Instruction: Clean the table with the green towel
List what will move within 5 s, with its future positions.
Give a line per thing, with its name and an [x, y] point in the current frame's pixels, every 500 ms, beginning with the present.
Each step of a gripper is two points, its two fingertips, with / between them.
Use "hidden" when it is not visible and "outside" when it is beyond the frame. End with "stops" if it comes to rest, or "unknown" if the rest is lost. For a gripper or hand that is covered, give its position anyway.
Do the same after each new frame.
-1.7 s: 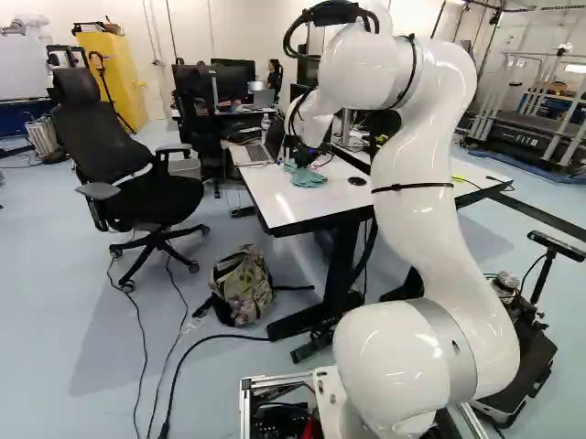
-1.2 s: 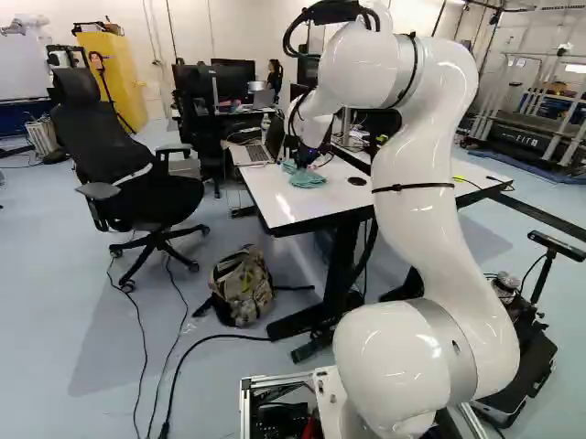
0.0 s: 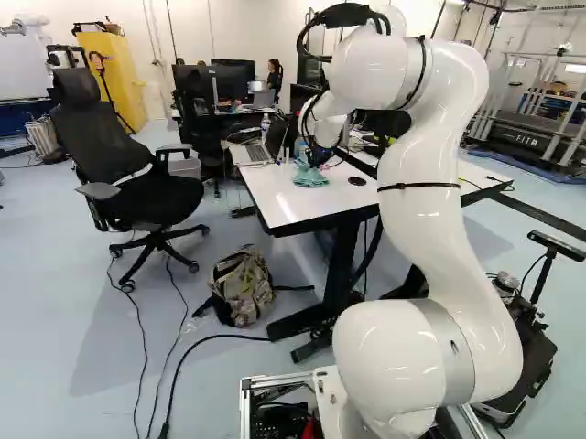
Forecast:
green towel: [310, 175] [307, 176] [301, 176] [297, 178] [292, 179] [292, 182] [292, 185] [300, 179] [307, 173] stops
robot's right gripper: [311, 169]/[313, 169] [301, 169]/[302, 169] [294, 170]/[296, 170] [291, 166]/[293, 167] [287, 166]/[289, 166] [287, 171]/[289, 171] [287, 172]/[289, 172] [291, 168]/[293, 168] [302, 157]/[304, 157] [311, 154]/[313, 154] [311, 152]/[313, 152]

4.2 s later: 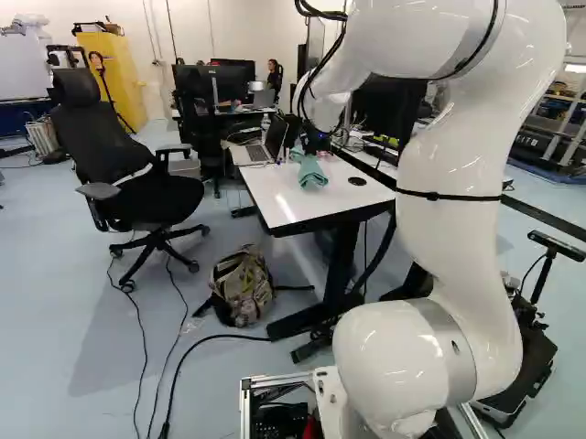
robot's right gripper: [306, 156]/[308, 156] [312, 153]/[314, 153] [311, 153]/[312, 154] [309, 159]/[310, 160] [308, 164]/[310, 165] [308, 169]/[309, 170] [308, 170]/[309, 170] [307, 170]/[309, 171] [313, 169]/[315, 169] [319, 169]/[321, 169] [313, 169]/[315, 169]

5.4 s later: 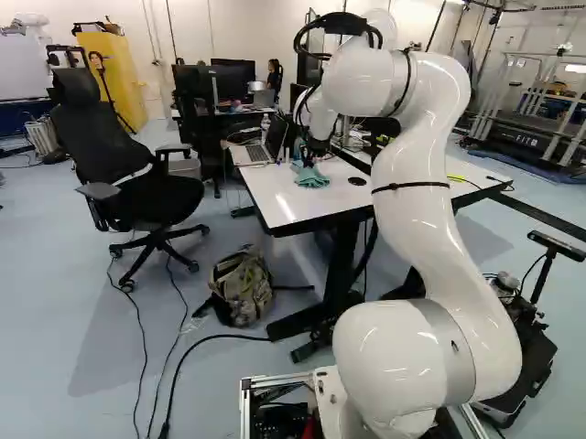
green towel: [310, 176] [302, 176] [295, 176] [292, 177] [290, 176] [286, 176] [282, 179] [280, 184] [278, 188] stops
robot's right gripper: [305, 169]/[306, 170] [294, 170]/[295, 170] [286, 170]/[288, 170] [286, 168]/[288, 168] [285, 164]/[287, 164] [281, 162]/[283, 162] [276, 167]/[278, 167] [271, 166]/[283, 167] [261, 163]/[295, 164] [262, 160]/[296, 162] [274, 158]/[309, 161]

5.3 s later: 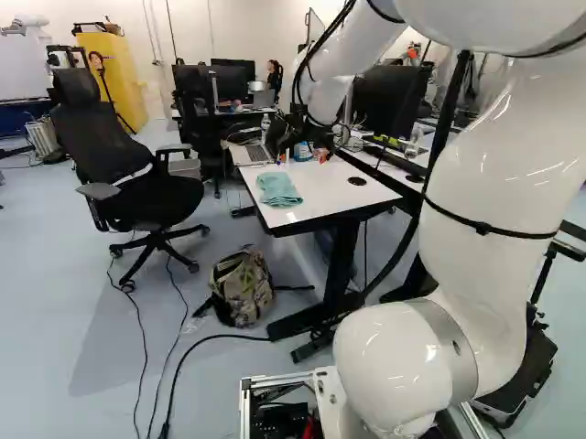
robot's right gripper: [283, 159]/[318, 162] [297, 160]/[333, 165] [313, 162]/[349, 168] [320, 163]/[357, 170] [320, 164]/[356, 171] [318, 168]/[355, 173] [316, 173]/[353, 178] [312, 180]/[349, 183] [308, 188]/[346, 189] [305, 194]/[344, 194] [303, 198]/[342, 197]

